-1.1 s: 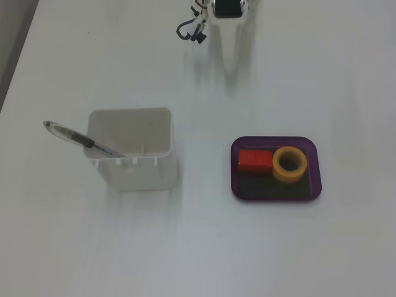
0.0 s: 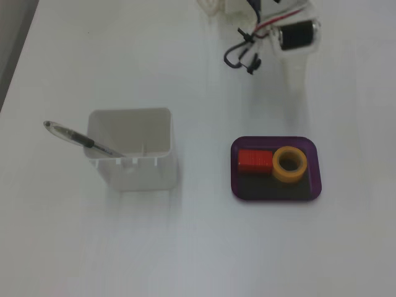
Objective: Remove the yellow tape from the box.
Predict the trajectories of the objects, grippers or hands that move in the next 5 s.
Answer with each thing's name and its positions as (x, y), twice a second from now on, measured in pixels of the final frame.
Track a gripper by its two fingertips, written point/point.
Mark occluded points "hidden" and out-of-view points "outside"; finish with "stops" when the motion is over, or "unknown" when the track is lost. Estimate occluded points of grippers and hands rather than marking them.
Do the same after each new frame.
yellow tape roll: (290, 165) (290, 165) (290, 165) (290, 165) (290, 165) (289, 164) (288, 162) (286, 154) (289, 128) (284, 97) (268, 96)
shallow purple box: (276, 168) (276, 168) (276, 168) (276, 168) (276, 168) (276, 168) (273, 166) (265, 164) stops
red block: (255, 161) (255, 161) (255, 161) (255, 161) (255, 161) (255, 161) (253, 159) (249, 149) stops
gripper: (291, 90)/(297, 100) (304, 131)/(311, 143) (285, 144)/(289, 156) (285, 143)/(288, 152) (284, 143)/(287, 152) (283, 143)/(285, 151) (279, 146)/(281, 151) (284, 148)/(284, 148) (290, 120)/(290, 120) (288, 87)/(288, 87) (265, 89)/(265, 89)

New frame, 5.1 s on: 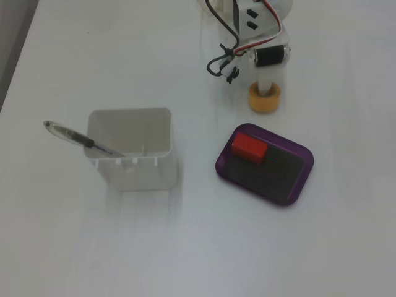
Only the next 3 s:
yellow tape roll: (264, 97) (267, 107) stops
gripper: (264, 89)/(264, 89) (263, 86)/(269, 99) (247, 59)/(251, 63) (236, 67)/(239, 70) (236, 67)/(236, 68) stops

